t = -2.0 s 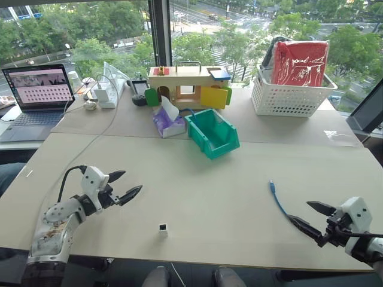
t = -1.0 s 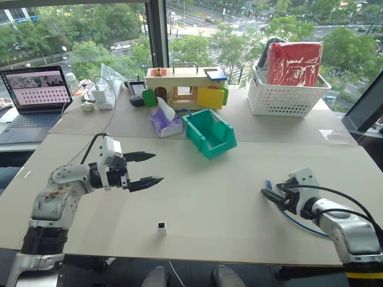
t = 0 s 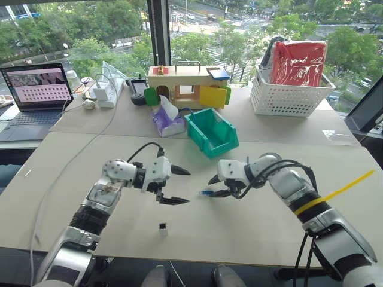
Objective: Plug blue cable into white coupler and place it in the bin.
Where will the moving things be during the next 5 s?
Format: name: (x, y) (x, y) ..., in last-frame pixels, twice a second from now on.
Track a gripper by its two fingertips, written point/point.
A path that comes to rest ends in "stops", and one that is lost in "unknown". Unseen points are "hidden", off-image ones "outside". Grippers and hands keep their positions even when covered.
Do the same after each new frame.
blue cable: (230, 184) (230, 184) (231, 182) (235, 181) (248, 188) (250, 188) (251, 189) (251, 187) (250, 182) (244, 178) (236, 179)
left gripper: (190, 202)/(191, 174) (199, 205)/(199, 180) (206, 195)/(205, 180) (214, 188)/(212, 184) (227, 195)/(225, 190) (229, 197)/(227, 192) (230, 198)/(228, 192) (230, 195)/(229, 189) (223, 202)/(219, 181) (164, 192)/(163, 169) (163, 236)/(157, 207)
right gripper: (209, 196)/(208, 184) (225, 187)/(232, 166) (233, 184)/(245, 167) (236, 182)/(249, 174) (237, 183)/(240, 189) (227, 182)/(231, 192) (224, 179)/(229, 195) (229, 186)/(230, 191) (230, 182)/(230, 186) (226, 178)/(227, 182) (218, 179)/(219, 184)

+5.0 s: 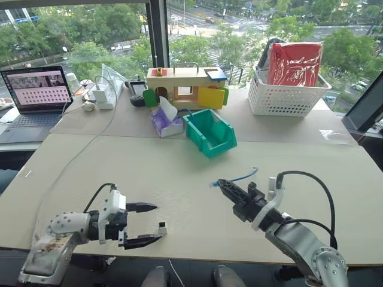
blue cable: (236, 179) (238, 181) (247, 179) (251, 179) (255, 178) (257, 178) (268, 181) (279, 184) stops
white coupler: (162, 228) (161, 221) (177, 192) (188, 195) (199, 198) (207, 200) (207, 200) (207, 200) (208, 200) (209, 200) (208, 197)
left gripper: (163, 236)/(157, 207) (171, 227)/(169, 214) (186, 199)/(185, 191) (189, 191)/(189, 179) (193, 184)/(192, 166) (183, 169)/(180, 148) (187, 190)/(176, 173) (192, 212)/(172, 197) (202, 210)/(186, 198) (210, 207)/(198, 197) (213, 200)/(205, 194)
right gripper: (218, 179)/(219, 184) (221, 181)/(221, 185) (229, 177)/(229, 182) (233, 176)/(233, 181) (236, 175)/(236, 180) (238, 175)/(238, 180) (245, 179)/(245, 184) (252, 184)/(252, 189) stops

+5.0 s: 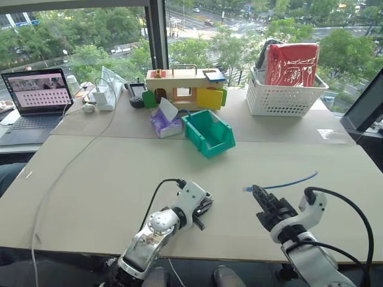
blue cable: (281, 185) (266, 184) (252, 184) (249, 182) (251, 180) (252, 182) (252, 181) (248, 172) (247, 175) (238, 175) (233, 176)
white coupler: (208, 197) (210, 197) (212, 197) (215, 198) (217, 199) (219, 200) (220, 200) (219, 202) (218, 203) (216, 205) (214, 205)
left gripper: (213, 200)/(205, 194) (215, 201)/(209, 194) (217, 202)/(214, 193) (219, 204)/(217, 194) (222, 206)/(218, 196) (224, 206)/(220, 196) (225, 207)/(220, 197) (223, 207)/(219, 197) (222, 209)/(218, 199) (220, 212)/(217, 201) (224, 216)/(217, 200)
right gripper: (253, 185)/(253, 190) (239, 188)/(240, 193) (226, 191)/(227, 196) (223, 190)/(224, 195) (225, 188)/(225, 194) (227, 190)/(227, 195) (228, 191)/(229, 196) (224, 191)/(226, 196) (223, 193)/(224, 199) (219, 195)/(221, 200) (217, 193)/(218, 198)

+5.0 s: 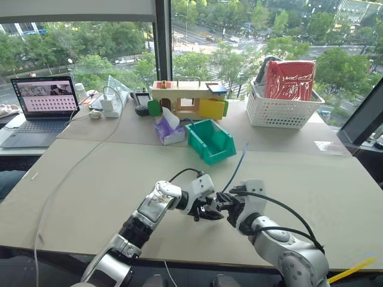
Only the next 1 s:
blue cable: (233, 176) (229, 146) (215, 110)
white coupler: (214, 205) (211, 177) (205, 143)
left gripper: (224, 216)/(217, 200) (210, 215)/(200, 193) (187, 205)/(176, 186)
right gripper: (217, 193)/(218, 198) (216, 162)/(218, 166) (208, 126)/(211, 128)

